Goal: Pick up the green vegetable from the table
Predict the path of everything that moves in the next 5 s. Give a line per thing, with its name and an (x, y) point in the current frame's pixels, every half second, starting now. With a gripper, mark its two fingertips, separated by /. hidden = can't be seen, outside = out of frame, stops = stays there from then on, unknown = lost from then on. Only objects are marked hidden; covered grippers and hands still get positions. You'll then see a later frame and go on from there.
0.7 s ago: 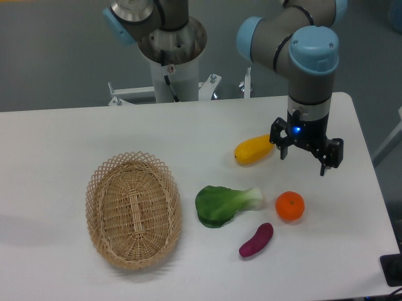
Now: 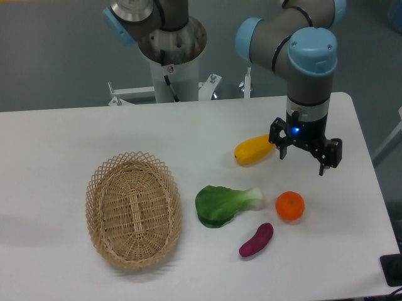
green bok choy: (224, 204) (224, 204) (224, 204) (224, 204) (224, 204) (224, 205) (225, 207) (226, 210) (233, 213) (248, 217) (268, 221)
gripper: (318, 171)/(283, 156) (312, 174)/(277, 159) (292, 182)/(260, 167) (276, 194)/(253, 172) (257, 204)/(237, 180) (253, 204)/(233, 180) (249, 203)/(236, 187) (250, 202)/(240, 190) (250, 200)/(242, 190) (270, 199)/(259, 191) (287, 200)/(272, 195)

